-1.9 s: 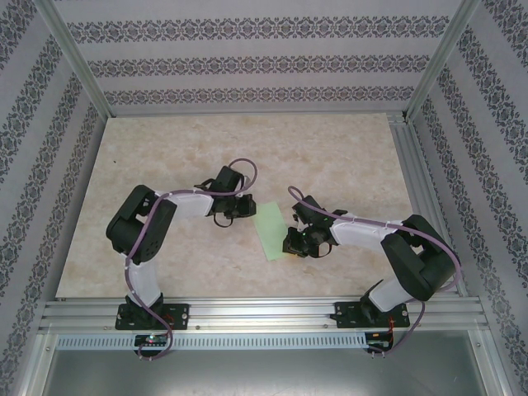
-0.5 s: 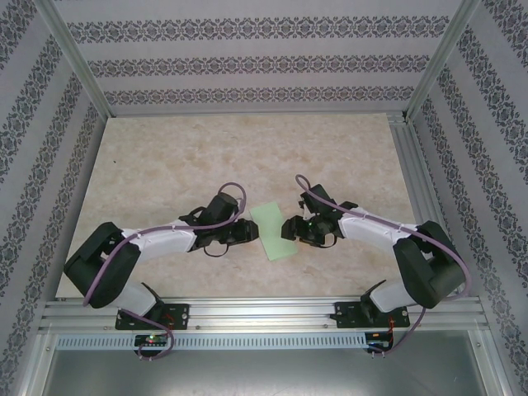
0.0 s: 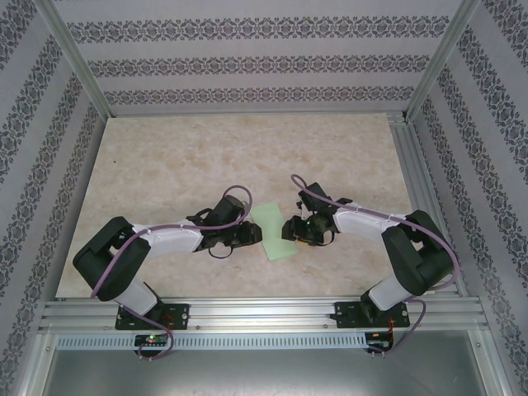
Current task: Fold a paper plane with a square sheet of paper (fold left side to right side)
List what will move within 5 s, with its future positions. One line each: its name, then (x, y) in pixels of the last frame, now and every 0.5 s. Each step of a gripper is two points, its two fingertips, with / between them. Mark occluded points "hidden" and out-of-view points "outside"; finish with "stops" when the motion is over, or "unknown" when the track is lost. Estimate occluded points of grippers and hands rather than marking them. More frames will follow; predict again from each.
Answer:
robot's left gripper: (253, 239)/(260, 237) (253, 239)/(260, 237) (253, 238)/(261, 236) (253, 239)/(261, 237) (253, 238)/(260, 236) (255, 238)/(262, 237) (260, 241)/(265, 239) (264, 244)/(267, 243) stops
robot's right gripper: (284, 238)/(296, 242) (284, 234)/(295, 237) (283, 232)/(293, 234) (281, 232)/(290, 234) (280, 234)/(288, 235) (282, 236)/(291, 238) (284, 235)/(293, 237) (286, 232)/(295, 234) (288, 236)/(297, 238) (288, 241)/(296, 244) (287, 242)/(295, 245)

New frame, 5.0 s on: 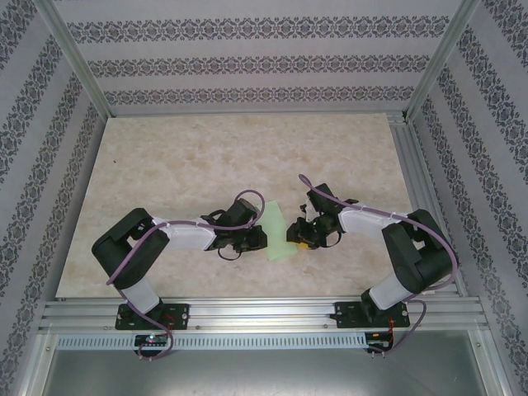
light green folded paper: (273, 230) (273, 230) (273, 230) (273, 230) (273, 230) (273, 230) (273, 230) (274, 230) (273, 230) (275, 223) (278, 213)
robot's left gripper: (263, 245)/(265, 244) (263, 245)/(265, 244) (263, 245)/(265, 244) (263, 245)/(265, 244) (263, 245)/(265, 244) (263, 245)/(265, 244) (263, 245)/(265, 244) (263, 245)/(265, 244) (262, 243)/(265, 243) (241, 209)/(257, 207) (231, 213)/(248, 213)
robot's right gripper: (287, 242)/(295, 245) (287, 242)/(294, 245) (286, 239)/(294, 242) (284, 239)/(291, 242) (286, 243)/(293, 247) (284, 240)/(291, 244) (283, 236)/(290, 241) (281, 227)/(287, 231) (281, 228)/(284, 230) (283, 222)/(283, 222) (286, 214)/(286, 214)

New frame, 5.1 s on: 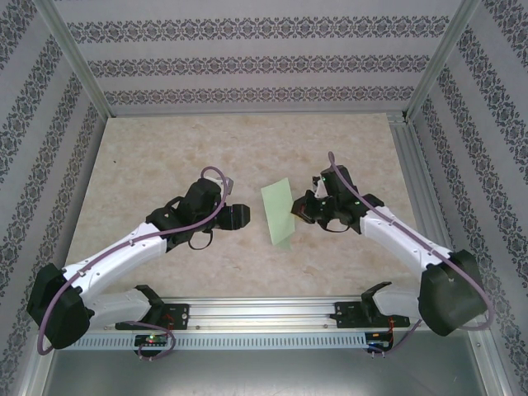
light green folded paper: (279, 211) (280, 212) (272, 218) stops
robot's left gripper: (230, 213)/(247, 214) (229, 217)/(246, 218) (249, 232)/(265, 237) (265, 235)/(282, 242) (272, 231)/(282, 236) (277, 233)/(277, 233) (277, 234)/(277, 234) (272, 233)/(273, 233) (266, 231)/(267, 231) (263, 228)/(264, 228) (260, 226)/(260, 226)
robot's right gripper: (290, 212)/(290, 212) (285, 213)/(285, 213) (276, 214)/(276, 214) (276, 214)/(276, 214) (276, 215)/(277, 216) (275, 216)/(278, 218) (278, 209)/(288, 215) (296, 225)/(300, 228) (284, 239)/(285, 239) (285, 243)/(285, 244) (284, 244)/(285, 244)

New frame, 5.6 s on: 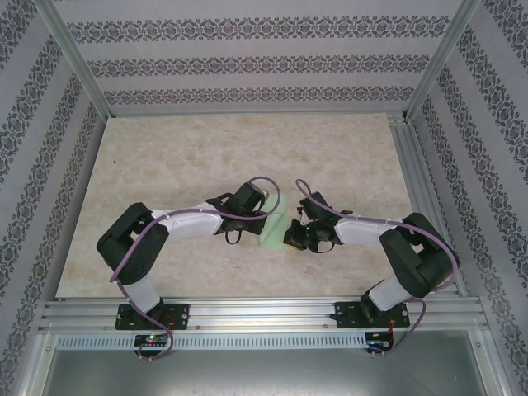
robot's left gripper: (259, 222)/(260, 222) (258, 224)/(259, 224) (258, 225)/(258, 226) (258, 226)/(258, 226) (258, 226)/(259, 226) (258, 225)/(259, 226) (258, 225)/(259, 225) (257, 225)/(258, 225) (258, 225)/(258, 225) (252, 216)/(258, 217) (258, 236)/(262, 236)
robot's right gripper: (284, 244)/(285, 244) (284, 244)/(285, 244) (284, 244)/(285, 244) (284, 231)/(286, 233) (269, 218)/(271, 219) (268, 222)/(269, 224) stops

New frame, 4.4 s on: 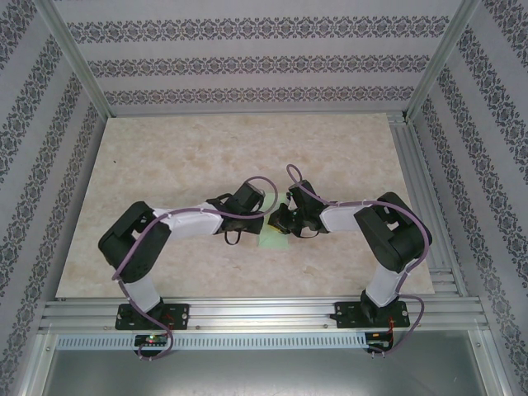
robot's left gripper: (255, 222)/(258, 223) (253, 230)/(258, 230) (264, 242)/(268, 242) (262, 244)/(265, 244) stops
robot's right gripper: (268, 225)/(270, 226) (268, 225)/(270, 226) (268, 225)/(270, 227) (268, 225)/(270, 226) (272, 230)/(273, 231) (266, 235)/(266, 235) (268, 236)/(268, 237) (278, 227)/(279, 227) (293, 215)/(294, 215) (276, 223)/(276, 223) (274, 228)/(275, 229)

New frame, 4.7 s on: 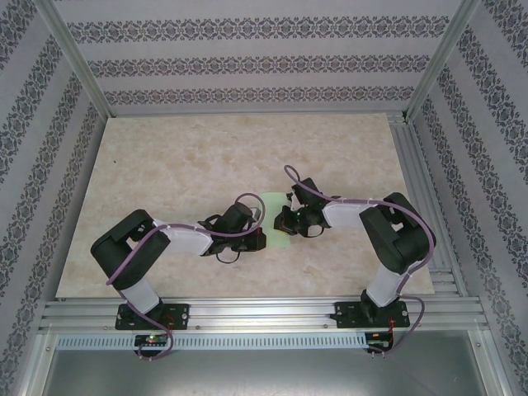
robot's left gripper: (264, 244)/(265, 244) (256, 249)/(257, 249) (258, 243)/(260, 243) (263, 243)/(264, 243) (263, 243)/(264, 243) (263, 243)/(264, 243) (264, 243)/(264, 243) (264, 243)/(265, 243) (264, 243)/(265, 243) (258, 246)/(261, 245) (249, 228)/(260, 226)
robot's right gripper: (274, 229)/(275, 229) (274, 228)/(275, 229) (275, 227)/(276, 228) (275, 227)/(276, 228) (268, 230)/(269, 231) (266, 235)/(267, 236) (268, 235)/(269, 235) (281, 223)/(282, 224) (288, 218)/(289, 219) (289, 217)/(290, 218) (299, 202)/(307, 206)

